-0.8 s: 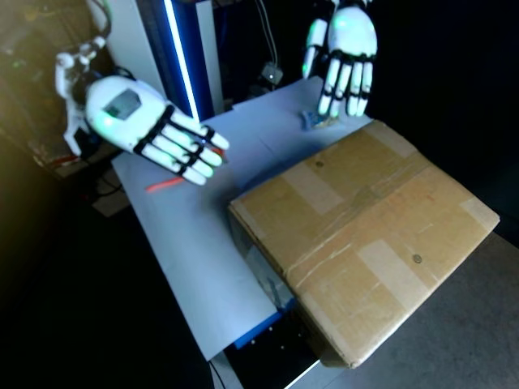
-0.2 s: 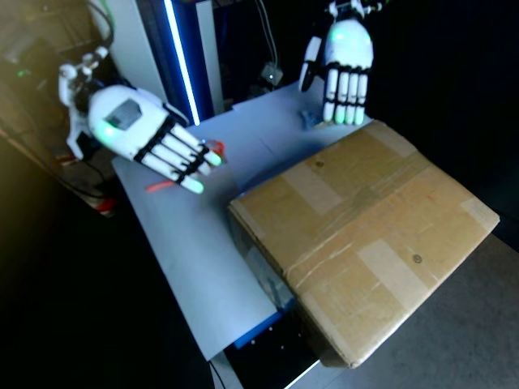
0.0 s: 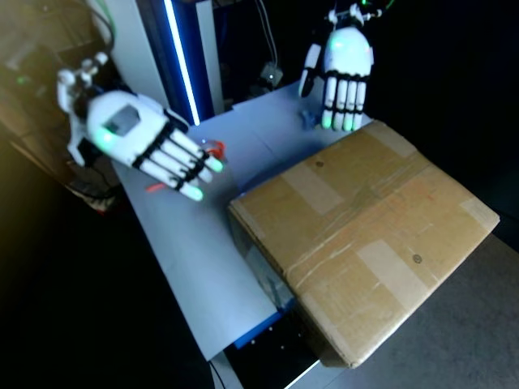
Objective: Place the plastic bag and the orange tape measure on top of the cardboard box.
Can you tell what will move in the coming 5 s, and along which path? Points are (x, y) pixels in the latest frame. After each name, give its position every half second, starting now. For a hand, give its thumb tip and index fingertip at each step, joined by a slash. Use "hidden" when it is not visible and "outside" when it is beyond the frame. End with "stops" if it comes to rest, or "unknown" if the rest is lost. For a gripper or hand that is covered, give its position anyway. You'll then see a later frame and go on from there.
orange tape measure: (207, 154) (207, 154) (208, 156) (209, 158) (211, 160) (211, 151) (210, 141) (220, 136) (269, 154) (318, 171) (348, 181)
small plastic snack bag: (322, 120) (322, 120) (323, 122) (324, 123) (324, 125) (340, 107) (355, 90) (371, 81) (391, 107) (411, 132) (423, 153)
left robot hand: (188, 129)/(221, 168) (200, 138)/(235, 171) (203, 143)/(233, 172) (205, 148)/(231, 173) (208, 152)/(230, 173) (207, 141)/(232, 164) (206, 129)/(234, 154) (216, 123)/(246, 149) (268, 138)/(301, 163) (319, 153)/(356, 178) (352, 161)/(390, 186)
right robot hand: (302, 96)/(326, 127) (302, 104)/(328, 137) (309, 109)/(330, 135) (317, 114)/(332, 134) (324, 119)/(335, 132) (336, 99)/(346, 113) (348, 78)/(358, 93) (362, 66)/(370, 84) (380, 91)/(386, 114) (397, 115)/(401, 145) (404, 132)/(409, 170)

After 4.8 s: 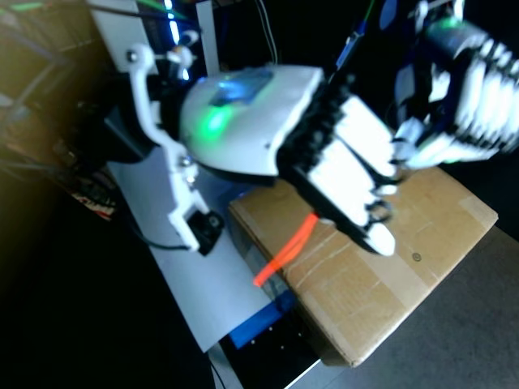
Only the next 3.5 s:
orange tape measure: (347, 182) (349, 180) (351, 179) (352, 178) hidden (337, 186) stops
small plastic snack bag: (423, 148) (423, 161) (423, 175) (421, 184) (417, 187) stops
left robot hand: (350, 162)/(389, 186) (354, 160)/(391, 185) (357, 158)/(392, 183) (361, 155)/(398, 183) (362, 146)/(406, 181) (343, 124)/(407, 146) (302, 88)/(404, 77) (255, 76)/(261, 20)
right robot hand: (408, 130)/(410, 163) (398, 137)/(408, 181) (387, 143)/(405, 198) (377, 142)/(410, 207) (370, 128)/(426, 198) (379, 111)/(454, 153) (403, 89)/(498, 69) outside

